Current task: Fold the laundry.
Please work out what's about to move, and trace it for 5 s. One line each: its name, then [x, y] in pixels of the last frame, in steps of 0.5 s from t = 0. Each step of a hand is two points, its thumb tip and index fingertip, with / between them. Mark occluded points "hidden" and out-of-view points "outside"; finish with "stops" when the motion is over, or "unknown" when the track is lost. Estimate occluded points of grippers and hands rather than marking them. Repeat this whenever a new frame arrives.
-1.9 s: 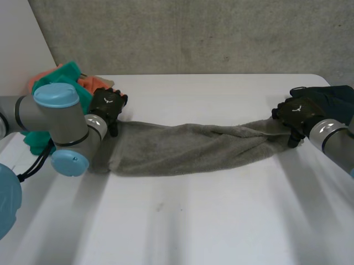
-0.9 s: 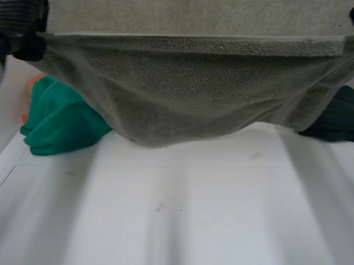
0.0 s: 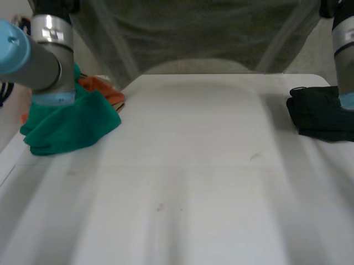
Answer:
gray towel: [191, 28] [200, 121] [210, 165] [209, 153] [211, 147] [216, 150] [221, 152] [199, 158] [205, 160] [200, 162] [187, 164]
left robot hand: [75, 8]/[76, 0] [73, 148]/[86, 129] [93, 181]/[108, 160] [112, 140]/[125, 110] [121, 118]/[133, 80] [117, 126]/[129, 82] [114, 134]/[124, 83] [109, 147]/[120, 91] [120, 143]/[132, 86] [126, 138]/[139, 80] [149, 148]/[159, 92]
right robot hand: [325, 14]/[323, 1] [335, 141]/[316, 123] [331, 180]/[307, 158] [309, 143]/[291, 113] [288, 124]/[273, 90] [270, 129]/[252, 100] [252, 135]/[231, 109] [142, 181]/[138, 165] [220, 176]/[210, 157] [233, 181]/[208, 154] [196, 182]/[167, 141]

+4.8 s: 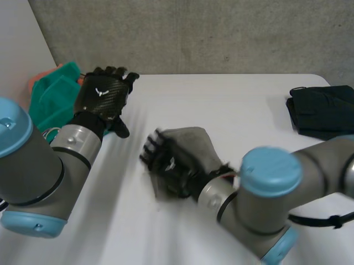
gray towel: [187, 163] [187, 165] [182, 164] [181, 165] [180, 162] [195, 145] [287, 109] [324, 98] [325, 101] stops
green towel: [65, 115] [65, 115] [65, 115] [65, 115] [65, 115] [65, 115] [65, 115] [65, 115] [65, 115] [66, 114] [88, 122]
left robot hand: [126, 135]/[137, 76] [185, 168]/[191, 115] [164, 164]/[175, 114] [182, 136]/[209, 77] [189, 148]/[224, 89] [187, 143]/[222, 85] [185, 134]/[219, 74] [188, 132]/[223, 70] [157, 102]/[173, 42] [90, 78]/[84, 37] [86, 115]/[95, 87]
right robot hand: [180, 194]/[142, 157] [220, 165]/[204, 118] [209, 185]/[189, 140] [205, 195]/[180, 148] [198, 192]/[178, 154] [214, 163]/[198, 138] [307, 122]/[295, 98] outside outside [308, 104]/[289, 52] [282, 142]/[257, 95]

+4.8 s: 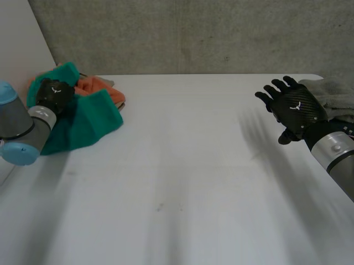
green towel: [67, 114] [118, 134] [169, 155] [171, 136] [174, 117] [181, 79] [189, 36] [191, 89] [196, 169] [198, 155] [197, 153]
left robot hand: [66, 113]/[74, 92] [116, 117]/[127, 79] [165, 121]/[180, 67] [126, 98]/[138, 60] [87, 75]/[95, 54] outside outside [112, 98]/[117, 81] [84, 222]/[102, 198] [109, 150]/[115, 132] [113, 151]/[120, 121]
right robot hand: [281, 141]/[256, 94] [283, 144]/[259, 96] [285, 147]/[261, 97] [282, 130]/[262, 92] [279, 113]/[262, 87] outside outside [277, 100]/[267, 82] [332, 203]/[305, 182] [284, 139]/[269, 122] [288, 151]/[273, 129]

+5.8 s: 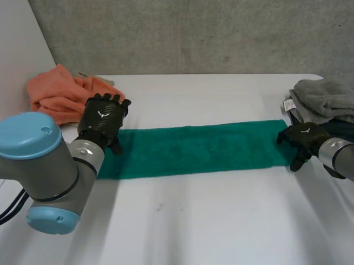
green towel: [195, 150] [234, 158] [209, 159] [202, 160] [201, 161] [187, 158] [180, 161] [179, 162] [177, 161] [180, 151] [230, 81]
left robot hand: [119, 153]/[129, 102] [114, 147]/[124, 92] [107, 151]/[117, 94] [142, 160]/[155, 107] [167, 166]/[184, 114] [124, 151]/[135, 92] [135, 141]/[141, 82] [164, 176]/[171, 125] [179, 138]/[206, 81] [184, 143]/[220, 87] [179, 122]/[214, 62]
right robot hand: [293, 169]/[279, 141] outside [150, 185]/[143, 168] [204, 187]/[192, 160] [247, 183]/[231, 149] [198, 160]/[181, 131] [187, 163]/[162, 110] [205, 188]/[184, 146] [196, 192]/[171, 146] [194, 176]/[173, 141] [247, 86]/[235, 59]

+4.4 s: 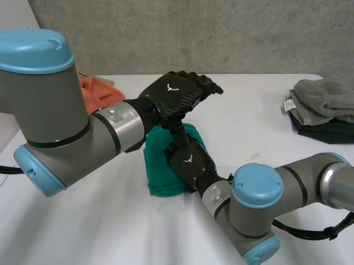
green towel: [176, 160] [195, 113] [295, 65] [335, 87] stops
orange towel: [70, 99] [70, 99] [70, 99] [70, 99] [70, 99] [76, 105] [110, 132] [144, 159] [172, 178] [181, 161] [189, 145]
left robot hand: [185, 146]/[222, 92] [180, 129]/[215, 70] [181, 122]/[217, 61] [185, 125]/[222, 61] [163, 102]/[196, 30] [60, 107]/[68, 63] [80, 124]/[89, 77] [99, 141]/[110, 90] [111, 156]/[124, 103] [96, 165]/[110, 114] [81, 174]/[95, 125]
right robot hand: [190, 190]/[167, 153] [209, 119]/[195, 93] [314, 72]/[305, 44] [353, 98]/[344, 68] outside [266, 135]/[242, 85] [265, 161]/[238, 110] [264, 187]/[234, 135] [266, 201]/[235, 151] [277, 165]/[257, 126] [288, 130]/[279, 102]

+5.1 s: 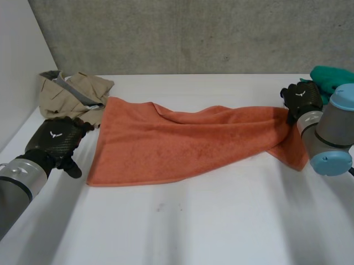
orange towel: [191, 141] [191, 141] [191, 141] [192, 139] [202, 133] [205, 132] [202, 143] [200, 155] [195, 154] [191, 151] [191, 151]
left robot hand: [78, 176]/[92, 128] [91, 188]/[105, 152] [105, 186]/[115, 158] [107, 168]/[112, 150] [93, 146]/[100, 130] [88, 128]/[93, 113] [90, 129]/[95, 114] [92, 130]/[98, 115] [90, 117]/[95, 105] [86, 113]/[89, 102] [86, 114]/[89, 103]
right robot hand: [290, 123]/[283, 97] [289, 147]/[276, 102] [284, 174]/[265, 128] [282, 177]/[264, 131] [301, 172]/[285, 126] [297, 174]/[287, 139] [300, 170]/[288, 136] [303, 166]/[289, 133] [292, 184]/[275, 146] [283, 191]/[272, 165] [287, 183]/[279, 170]

